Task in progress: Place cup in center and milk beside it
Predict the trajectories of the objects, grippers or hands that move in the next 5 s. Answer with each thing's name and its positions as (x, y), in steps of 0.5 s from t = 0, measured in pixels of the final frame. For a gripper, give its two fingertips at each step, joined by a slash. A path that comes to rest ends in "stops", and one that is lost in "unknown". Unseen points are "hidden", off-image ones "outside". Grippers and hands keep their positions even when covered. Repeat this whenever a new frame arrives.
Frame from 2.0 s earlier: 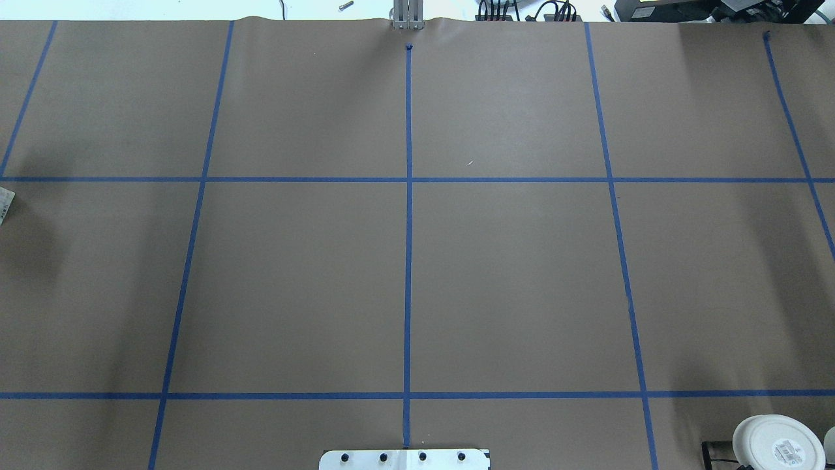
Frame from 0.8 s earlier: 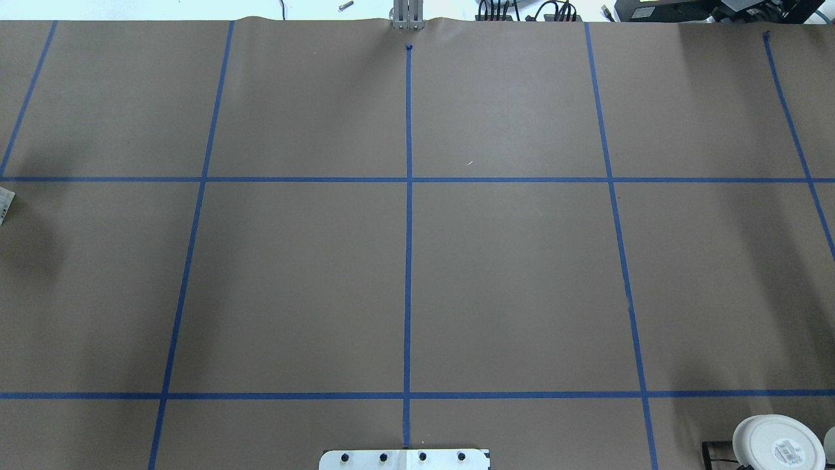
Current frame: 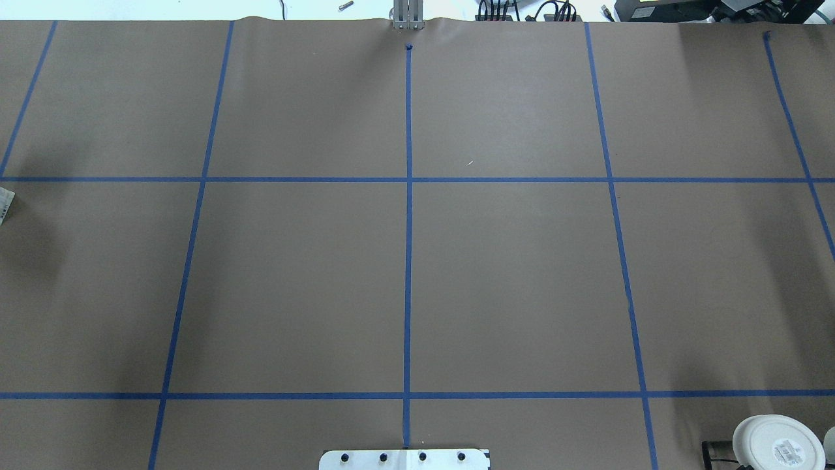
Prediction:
white mug: hidden hidden hidden hidden hidden hidden hidden hidden (787, 141) (618, 125) (483, 177)
robot's right gripper: outside outside outside outside outside outside outside outside outside (649, 109)/(651, 108) (500, 166)/(502, 166)

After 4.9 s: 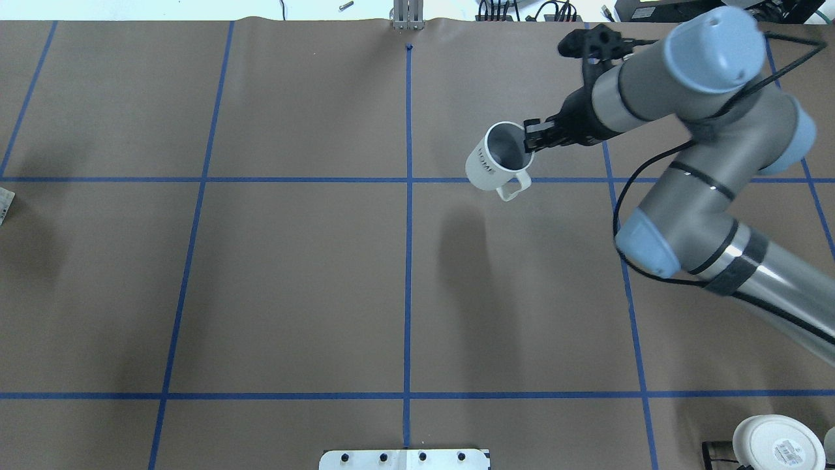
white mug: (500, 159) (431, 233) (412, 266) stops
robot's right gripper: (528, 149)/(530, 149) (452, 224)/(454, 224) (435, 261)/(437, 261) (422, 249)/(446, 248) (465, 160)/(520, 157) (666, 90)/(716, 75) outside outside stops

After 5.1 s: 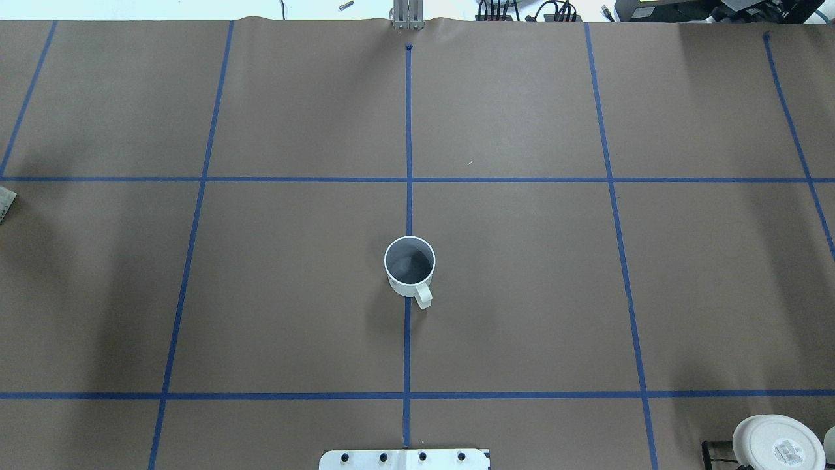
blue and white milk carton: (5, 201) (14, 186) (76, 172) (188, 185) (279, 214) (343, 248) (350, 255) stops
robot's left gripper: outside outside (33, 161)/(55, 162) (165, 167)/(189, 166) (285, 209)/(311, 208) (326, 232)/(352, 232) (331, 238)/(357, 239) (318, 238)/(372, 240) (280, 205)/(339, 211) (144, 142)/(200, 161) outside/(55, 174)

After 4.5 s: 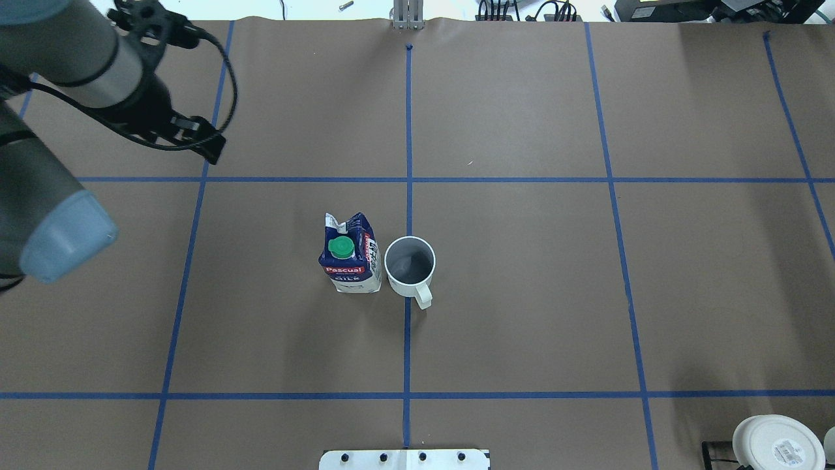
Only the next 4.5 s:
robot's left gripper: (154, 144)/(210, 162) (7, 158)/(63, 173) outside outside outside outside outside outside outside outside

